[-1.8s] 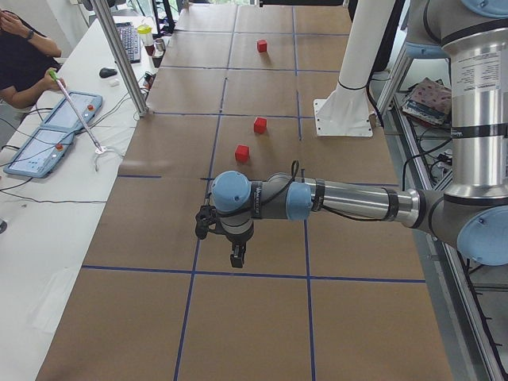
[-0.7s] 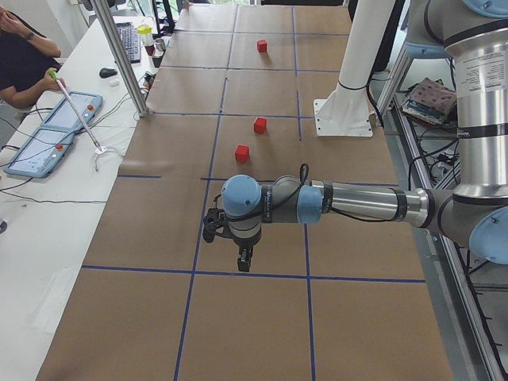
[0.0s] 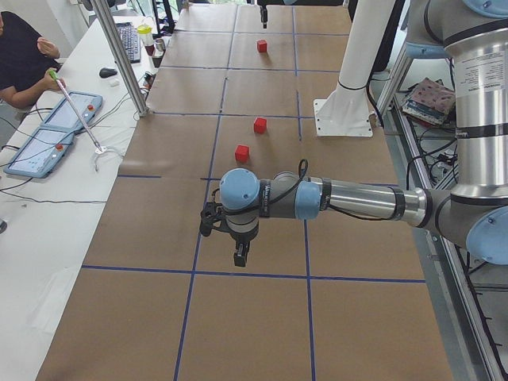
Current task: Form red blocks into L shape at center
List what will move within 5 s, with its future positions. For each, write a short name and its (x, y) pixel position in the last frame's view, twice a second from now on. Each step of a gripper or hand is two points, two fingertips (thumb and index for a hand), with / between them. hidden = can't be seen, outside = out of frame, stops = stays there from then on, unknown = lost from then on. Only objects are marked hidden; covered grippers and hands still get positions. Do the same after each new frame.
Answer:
red cube: (262, 46) (262, 46) (262, 46) (261, 47) (261, 47) (262, 59) (263, 76) (266, 93) (269, 110) stops
human hand on the left: (41, 38)/(37, 43) (60, 41)/(61, 46) (73, 44)/(76, 48) outside outside outside outside outside (23, 21)/(18, 24) (18, 16)/(12, 18) (12, 11)/(6, 13)
robot's left gripper: (243, 260)/(248, 232) (243, 260)/(248, 232) (243, 260)/(248, 232) (242, 260)/(248, 232) (242, 260)/(248, 232) (242, 260)/(247, 231) (238, 256)/(244, 228) (233, 255)/(241, 227) (233, 251)/(241, 224) stops
robot's right gripper: (267, 31)/(265, 25) (268, 42)/(267, 36) (269, 47)/(265, 39) (267, 50)/(263, 42) (265, 51)/(263, 46) (262, 57)/(260, 54) (265, 79)/(264, 76) (269, 101)/(270, 97) (269, 113)/(271, 108) stops

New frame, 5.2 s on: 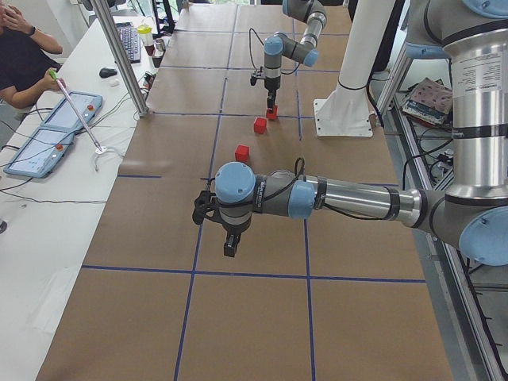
human hand on the left: (10, 9)/(4, 10) (10, 9)/(4, 11) (10, 10)/(3, 11) (10, 10)/(3, 12) (21, 19)/(18, 22) (32, 27)/(33, 31) (38, 33)/(39, 37) (39, 36)/(38, 40) outside outside outside
robot's left gripper: (233, 250)/(241, 222) (232, 246)/(240, 219) (222, 220)/(235, 196) (226, 163)/(238, 144) (250, 131)/(259, 116) (263, 129)/(270, 115) (265, 128)/(271, 115) (262, 129)/(268, 117) (259, 131)/(264, 121) (256, 127)/(259, 120) (248, 119)/(251, 112)
robot's right gripper: (272, 115)/(273, 109) (270, 112)/(273, 104) (272, 91)/(274, 85) (276, 81)/(277, 75) (276, 78)/(278, 72) (276, 77)/(278, 71) (276, 77)/(278, 70) (277, 77)/(279, 71) (277, 77)/(279, 71) (277, 77)/(279, 71) (276, 72)/(278, 67)

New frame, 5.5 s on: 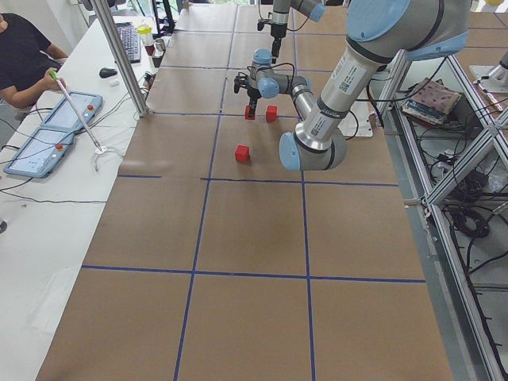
red cube: (250, 112) (253, 112) (256, 111) (257, 111) (259, 112) (261, 112) (262, 113) (262, 113) (262, 113) (262, 113) hidden
human hand on the left: outside outside (75, 44)/(77, 48) (56, 35)/(59, 36) (28, 20)/(31, 18) (9, 11)/(13, 5) (11, 13)/(15, 7) (10, 12)/(14, 7) (9, 10)/(12, 5) (9, 10)/(11, 4) (12, 13)/(11, 8)
robot's left gripper: (250, 117)/(251, 110) (254, 117)/(255, 109) (256, 116)/(257, 109) (259, 116)/(260, 109) (260, 116)/(261, 109) (261, 116)/(262, 109) (262, 116)/(262, 109) (263, 116)/(264, 104) (256, 114)/(258, 101) (240, 138)/(245, 125) (244, 153)/(248, 139)

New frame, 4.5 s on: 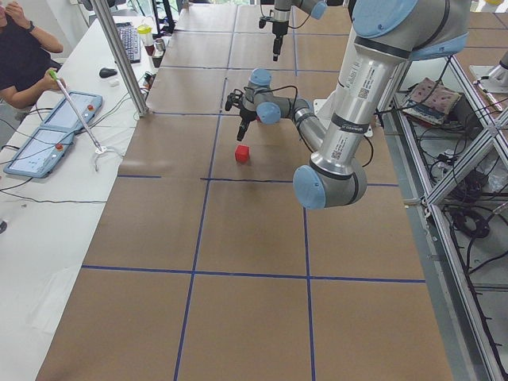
red cube: (242, 153) (242, 153) (242, 153) (242, 153) (243, 150) (245, 138) (247, 127) (251, 124) (254, 121) (258, 119) (260, 119)
robot's left gripper: (240, 139)/(245, 126) (243, 154)/(248, 140) (240, 157)/(245, 143) (239, 160)/(243, 146) (239, 157)/(242, 148) (239, 146)/(239, 137) (249, 131)/(243, 124) (259, 128)/(250, 123) (263, 123)/(253, 120) (263, 121)/(252, 119) (269, 120)/(258, 119)

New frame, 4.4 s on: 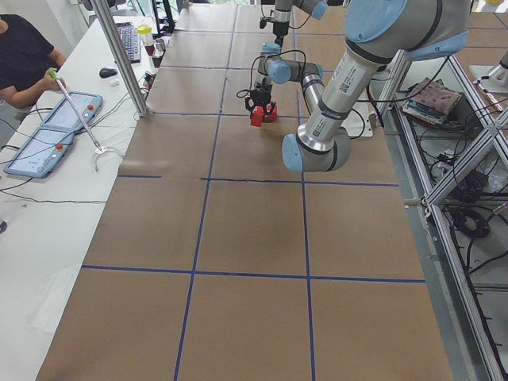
robot's left gripper: (263, 122)/(252, 119) (267, 120)/(257, 118) (269, 122)/(259, 120) (268, 122)/(258, 121) (268, 122)/(257, 121) (267, 122)/(257, 121) (267, 121)/(256, 120) (266, 121)/(256, 120) (269, 119)/(253, 117) (270, 116)/(253, 114) (274, 116)/(256, 111)

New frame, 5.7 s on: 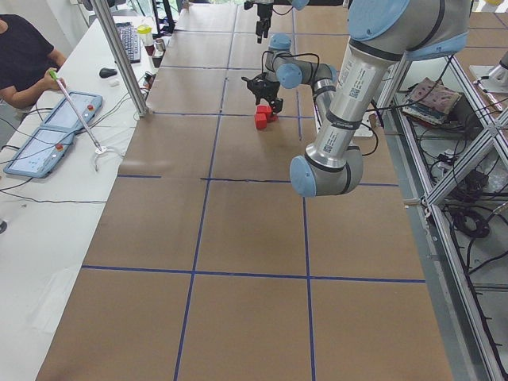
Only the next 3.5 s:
robot's left gripper: (271, 117)/(258, 106) (263, 120)/(258, 105) (239, 143)/(241, 126) (216, 193)/(225, 173) (214, 257)/(225, 231) (222, 259)/(230, 231) (222, 254)/(228, 225) (224, 255)/(230, 226)
robot's right gripper: (261, 46)/(267, 41) (257, 33)/(261, 28) (254, 20)/(257, 15) (257, 8)/(259, 3) stops

